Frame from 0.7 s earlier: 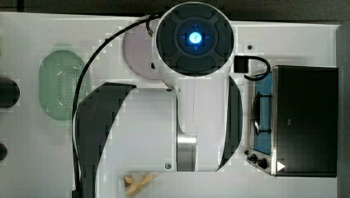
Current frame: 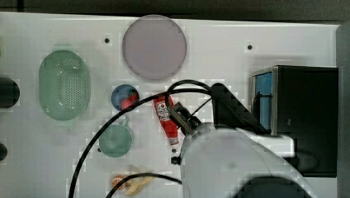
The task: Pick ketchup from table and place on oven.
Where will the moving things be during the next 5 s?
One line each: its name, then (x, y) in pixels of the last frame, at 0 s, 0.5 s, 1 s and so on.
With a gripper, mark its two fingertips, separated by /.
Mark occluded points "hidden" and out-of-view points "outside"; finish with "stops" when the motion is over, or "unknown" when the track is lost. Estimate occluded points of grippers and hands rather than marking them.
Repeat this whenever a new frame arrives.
red ketchup bottle: (166, 118) hidden hidden (166, 118) (165, 117) hidden hidden (184, 68) (248, 73) hidden hidden
gripper: (214, 150)/(184, 118) (187, 131)/(159, 123) (180, 130)/(156, 129) (177, 117)/(155, 120) (177, 123)/(160, 125) (169, 118)/(153, 120) (171, 109)/(151, 110) (180, 87)/(152, 88) (261, 84)/(236, 77) (325, 108)/(306, 96) (339, 126)/(317, 110)

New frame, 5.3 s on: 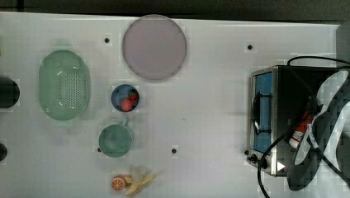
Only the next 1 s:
gripper: (343, 124)/(317, 105) (327, 112)/(301, 95) (258, 71)/(231, 51)

